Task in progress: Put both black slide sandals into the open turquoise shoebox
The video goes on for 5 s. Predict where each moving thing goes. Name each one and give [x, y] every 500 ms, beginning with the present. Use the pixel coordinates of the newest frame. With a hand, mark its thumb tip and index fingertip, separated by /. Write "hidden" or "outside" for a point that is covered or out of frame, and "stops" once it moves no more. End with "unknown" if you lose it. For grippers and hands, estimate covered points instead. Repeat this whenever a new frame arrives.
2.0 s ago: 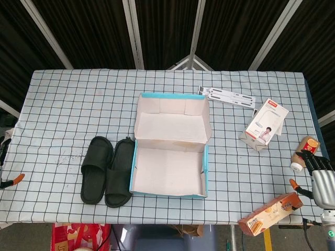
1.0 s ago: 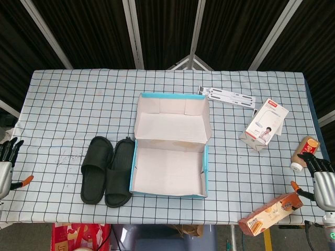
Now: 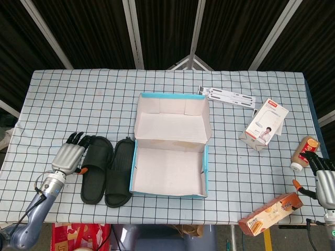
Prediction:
black slide sandal: [96, 170] [96, 170] [96, 170] [96, 170] [96, 171] [94, 171] [76, 160] [104, 144] [145, 143] [161, 147] [169, 149]
left robot hand: [87, 169]/[95, 136] [92, 170]/[98, 139] [94, 170]/[100, 140] [95, 169]/[101, 142] [95, 167]/[102, 144] [93, 166]/[98, 144] [78, 157]/[86, 134] [101, 151]/[125, 132] [140, 153]/[171, 144] [159, 156]/[187, 152] [167, 156]/[193, 155]
right robot hand: [293, 180]/[300, 154] [294, 180]/[301, 153] [295, 180]/[302, 153] [294, 180]/[301, 153] [294, 180]/[302, 153] [295, 180]/[303, 154] [294, 180]/[301, 153] [295, 181]/[302, 154] [297, 181]/[306, 154] [300, 180]/[310, 153] [300, 180]/[310, 153]

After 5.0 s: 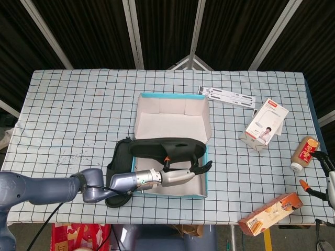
black slide sandal: [170, 149] [174, 150] [178, 150] [175, 153] [173, 153] [170, 154] [171, 154] [171, 154] [171, 154] [167, 154] [165, 157]
open turquoise shoebox: [171, 146] [171, 146] [174, 145] [173, 146] [170, 145] [167, 144] [166, 143] [165, 142] [165, 142] [163, 142] [162, 143]
left robot hand: [168, 156]/[194, 155] [172, 157]/[198, 156] [176, 156]/[202, 156] [173, 162]/[197, 161] [171, 161]/[194, 160] [170, 161]/[192, 158] [171, 160]/[194, 157] [168, 159]/[207, 155] [166, 157]/[204, 148] [157, 154]/[194, 141] [153, 155]/[187, 140]

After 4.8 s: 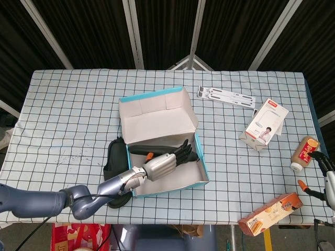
black slide sandal: [118, 173] [118, 173] [118, 173] [118, 173] [118, 173] [118, 173] [118, 173] [118, 173] [117, 173] [103, 162] [113, 147]
open turquoise shoebox: [162, 143] [162, 143] [162, 143] [162, 143] [162, 143] [162, 143] [162, 143] [162, 143] [166, 143] [169, 143] [170, 143]
left robot hand: [152, 153]/[187, 140] [154, 158]/[187, 141] [156, 157]/[180, 137] [162, 162]/[185, 140] [132, 178]/[149, 150] [105, 191]/[117, 158] [107, 194]/[118, 163] [113, 197]/[124, 167] [111, 196]/[124, 170] [95, 186]/[109, 164] [94, 171]/[113, 152]

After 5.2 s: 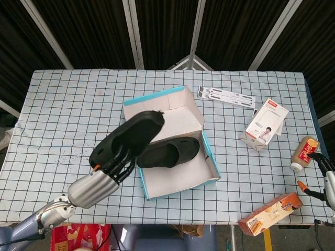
black slide sandal: [168, 153] [168, 153] [168, 153] [168, 153] [168, 154] [166, 155] [162, 154] stops
black slide sandal: [126, 141] [168, 158] [184, 166] [182, 170] [179, 173] [176, 177] [170, 175] [170, 169] stops
left robot hand: [99, 165]/[122, 147] [140, 172]/[173, 162] [157, 175]/[194, 168] [158, 179]/[193, 173] [156, 182]/[189, 177] [158, 186]/[185, 180] [155, 186]/[181, 176] [152, 184]/[177, 165] [151, 183]/[177, 165] [149, 178]/[172, 156] [167, 174]/[189, 145]

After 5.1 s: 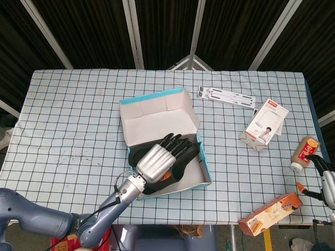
left robot hand: [171, 173]/[192, 143] [174, 168]/[192, 142] [165, 166]/[182, 146] [163, 170]/[179, 151] [164, 174]/[180, 155] [160, 172]/[172, 156] [171, 180]/[172, 150] [162, 182]/[163, 149] [155, 183]/[155, 151] [149, 182]/[147, 151] [148, 181]/[148, 152]

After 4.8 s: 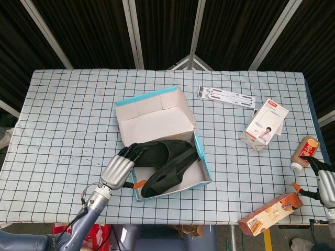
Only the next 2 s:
black slide sandal: [160, 154] [164, 159] [163, 162] stops
left robot hand: [146, 181]/[146, 150] [150, 181]/[150, 154] [148, 183]/[148, 157] [148, 182]/[151, 149] [98, 177]/[106, 145]

